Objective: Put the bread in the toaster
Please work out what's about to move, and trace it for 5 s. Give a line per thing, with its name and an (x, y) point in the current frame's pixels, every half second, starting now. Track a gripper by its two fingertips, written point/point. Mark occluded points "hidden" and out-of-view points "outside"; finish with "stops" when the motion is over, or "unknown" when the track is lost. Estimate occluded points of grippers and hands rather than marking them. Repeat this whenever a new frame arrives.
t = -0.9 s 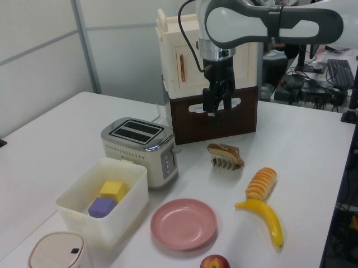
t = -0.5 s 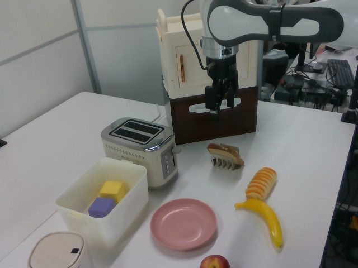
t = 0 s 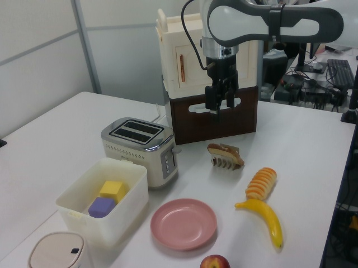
slice of bread: (225, 156) (225, 156) (225, 156) (225, 156) (225, 156) (225, 156) (225, 156) (225, 156) (225, 156) (223, 146) (208, 117)
gripper: (230, 107)/(217, 120) (231, 106)/(217, 119) (231, 107)/(217, 120) (230, 110)/(217, 124) (230, 110)/(217, 124) (226, 107)/(215, 123) (227, 119)/(217, 137) (224, 135)/(216, 153) (224, 141)/(221, 152) (222, 142)/(221, 144) (211, 108)/(210, 110)

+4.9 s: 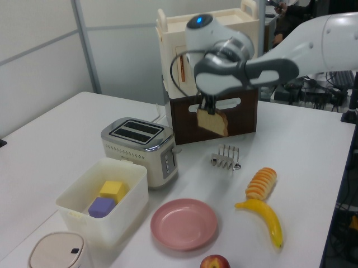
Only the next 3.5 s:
slice of bread: (213, 121) (181, 97) (147, 103) (136, 118) (143, 120) (147, 122) (145, 124) (139, 128)
gripper: (213, 112)/(212, 114) (188, 84)/(186, 85) (150, 97)/(148, 98) (139, 114)/(137, 115) (151, 116)/(149, 117) (155, 119)/(152, 119) (163, 107)/(143, 109) (172, 104)/(149, 108)

